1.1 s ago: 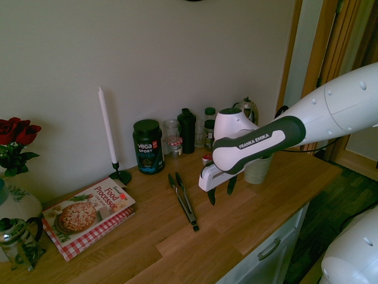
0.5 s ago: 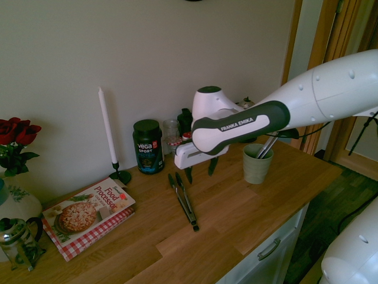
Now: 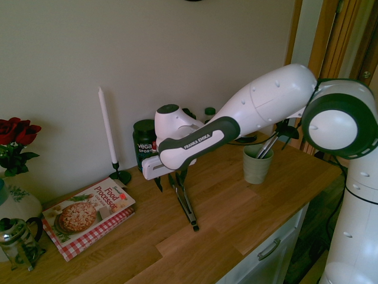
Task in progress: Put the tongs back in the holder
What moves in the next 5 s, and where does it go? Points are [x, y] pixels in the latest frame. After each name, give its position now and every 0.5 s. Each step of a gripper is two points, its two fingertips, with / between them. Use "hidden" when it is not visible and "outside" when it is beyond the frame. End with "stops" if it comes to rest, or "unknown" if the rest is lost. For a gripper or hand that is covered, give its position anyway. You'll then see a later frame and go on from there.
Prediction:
metal tongs with dark tips: [184, 200] [184, 200] [184, 200] [185, 200] [186, 198] [189, 182] [210, 139] [240, 104] [252, 121] [263, 143] [259, 145]
robot gripper: [162, 192]/[181, 185] [160, 197]/[180, 189] [165, 196]/[180, 190] [170, 197]/[179, 193] [175, 192]/[179, 190] [179, 172]/[184, 170] [204, 133]/[208, 132] [235, 94]/[239, 93] [248, 112]/[252, 110] [259, 133]/[263, 132] [252, 135]/[262, 133]

